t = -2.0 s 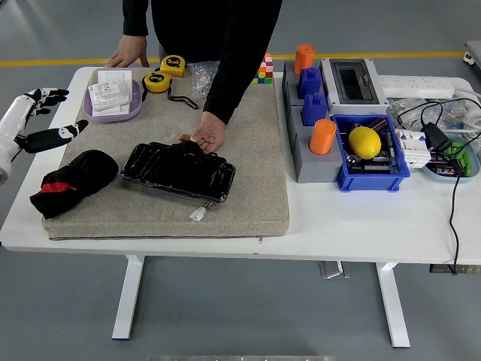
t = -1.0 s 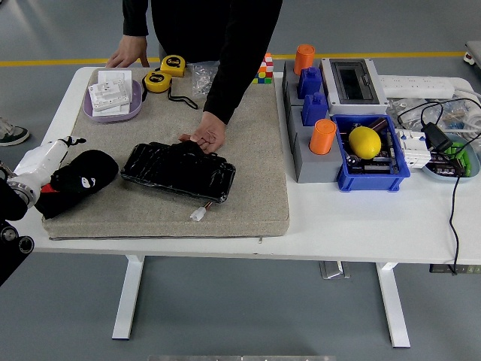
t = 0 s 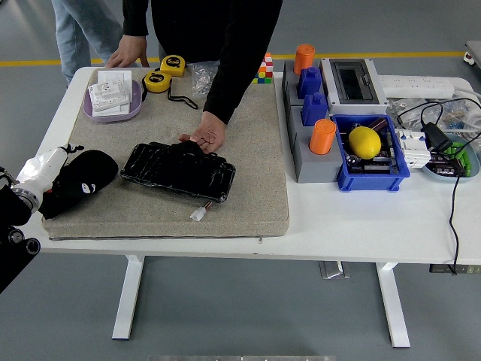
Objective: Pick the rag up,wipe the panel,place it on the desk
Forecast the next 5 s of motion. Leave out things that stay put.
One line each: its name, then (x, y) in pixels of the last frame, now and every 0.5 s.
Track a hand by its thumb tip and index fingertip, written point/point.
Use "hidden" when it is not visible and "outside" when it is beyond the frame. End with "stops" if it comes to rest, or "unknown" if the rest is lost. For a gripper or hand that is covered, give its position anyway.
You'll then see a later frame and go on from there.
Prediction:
black rolled rag with red band: (75, 183) (75, 183) (77, 184) (77, 186) (76, 180) (90, 171) (105, 159) (118, 158) (134, 163) (158, 168) (181, 174)
white and black robot hand: (101, 187)/(83, 148) (101, 186)/(83, 148) (101, 183)/(83, 156) (101, 180)/(82, 159) (99, 175)/(80, 153) (112, 165)/(89, 144) (128, 153)/(106, 129) (139, 154)/(120, 128) (158, 161)/(142, 134) (181, 168)/(169, 139) (204, 176)/(195, 145)

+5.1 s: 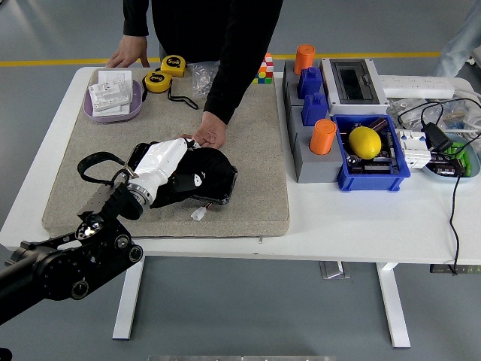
black rolled rag with red band: (185, 175) (201, 180) (198, 177) (177, 171) (151, 165) (131, 161) (123, 158) (133, 161) (156, 168) (180, 176) (200, 183)
white and black robot hand: (208, 178)/(200, 147) (223, 184)/(217, 152) (221, 180)/(214, 148) (201, 171)/(192, 141) (176, 163)/(164, 135) (155, 159)/(141, 131) (144, 155)/(129, 127) (155, 159)/(142, 131) (181, 169)/(171, 139) (203, 179)/(197, 148) (222, 188)/(218, 156)

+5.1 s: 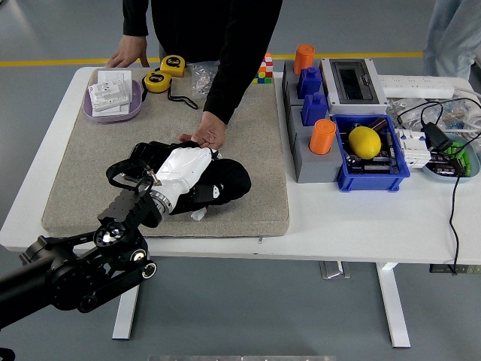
black rolled rag with red band: (204, 184) (195, 179) (161, 167) (135, 161) (123, 158) (128, 160) (152, 164) (174, 173) (196, 183) (201, 183) (179, 176)
white and black robot hand: (226, 190)/(222, 158) (217, 182)/(213, 151) (185, 167)/(176, 137) (159, 159)/(146, 131) (144, 155)/(129, 128) (150, 157)/(136, 130) (174, 162)/(164, 133) (196, 174)/(190, 144) (216, 187)/(214, 156) (221, 189)/(219, 156) (200, 180)/(195, 149)

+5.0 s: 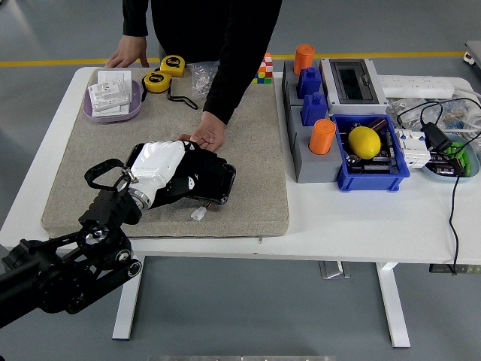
black rolled rag with red band: (179, 176) (150, 168) (130, 165) (118, 164) (107, 162) (91, 158) (70, 160) (75, 172) (76, 183) (79, 183) (80, 182)
white and black robot hand: (200, 180)/(195, 149) (173, 169)/(166, 139) (153, 163)/(142, 134) (140, 161)/(127, 133) (128, 158)/(114, 131) (112, 153)/(96, 127) (91, 155)/(73, 130) (95, 167)/(76, 143) (96, 178)/(78, 155) (101, 177)/(82, 153) (109, 170)/(84, 144)

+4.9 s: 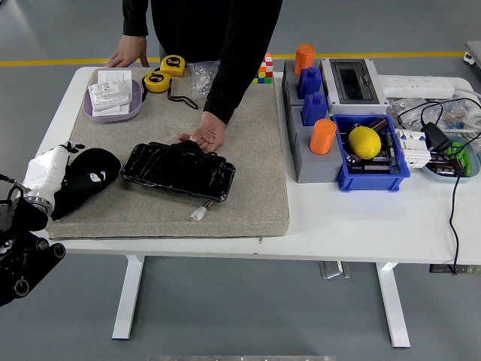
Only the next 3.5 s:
white and black robot hand: (109, 174)/(84, 147) (111, 153)/(84, 131) (115, 127)/(89, 109) (113, 106)/(96, 92) (109, 92)/(99, 81) (107, 83)/(99, 74) stops

